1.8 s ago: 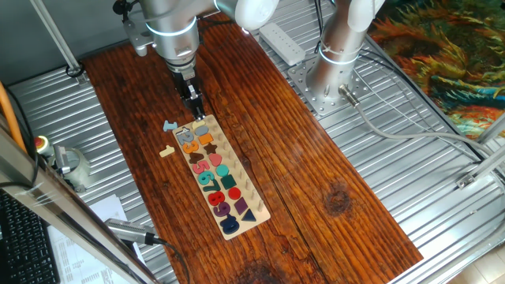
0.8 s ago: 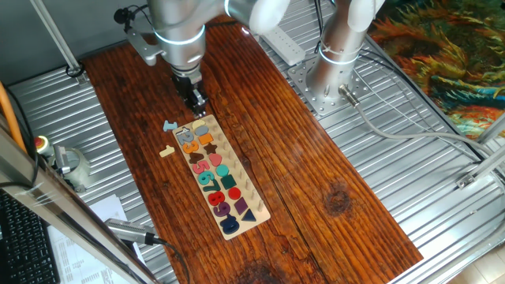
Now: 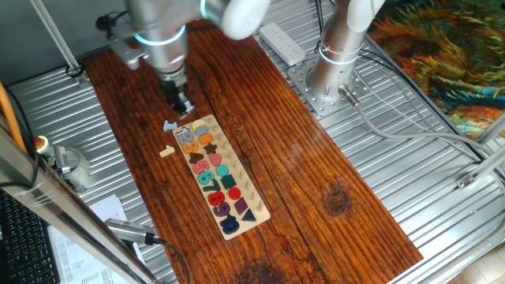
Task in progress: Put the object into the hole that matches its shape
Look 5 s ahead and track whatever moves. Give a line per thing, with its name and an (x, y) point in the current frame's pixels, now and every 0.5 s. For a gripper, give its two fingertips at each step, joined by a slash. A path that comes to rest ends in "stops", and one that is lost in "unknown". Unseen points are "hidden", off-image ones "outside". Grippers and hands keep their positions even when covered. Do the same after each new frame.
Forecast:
gripper: (185, 114)/(184, 114) (169, 123)/(169, 123) (162, 132)/(162, 132) (163, 138)/(159, 134) (162, 146)/(158, 142) (163, 152)/(160, 148) stops

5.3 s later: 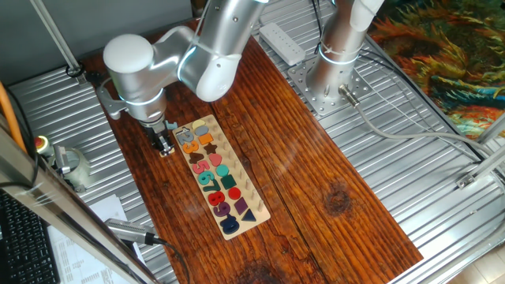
cream wooden number 1 piece: (166, 151) (166, 151) (166, 151) (166, 151) (166, 151) (166, 147) (168, 138) (177, 130) (181, 129) stops
gripper: (164, 153)/(161, 148) (165, 154)/(161, 149) (164, 155)/(161, 151) (166, 155)/(162, 151) (165, 155)/(163, 152) (164, 153)/(163, 151) (165, 140)/(164, 138) (175, 132)/(174, 130) stops

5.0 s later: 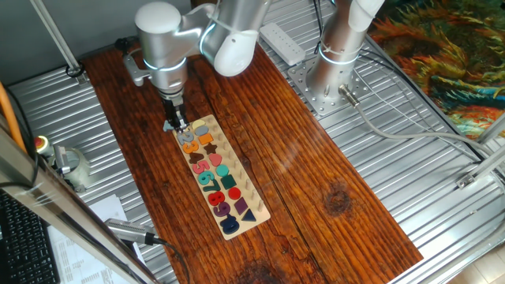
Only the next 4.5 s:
gripper: (179, 133)/(177, 131) (179, 133)/(178, 131) (180, 133)/(179, 131) (180, 134)/(179, 132) (180, 134)/(179, 132) (181, 134)/(179, 131) (181, 135)/(178, 131) (181, 134)/(178, 130) (181, 131)/(177, 124) (179, 114)/(179, 114)

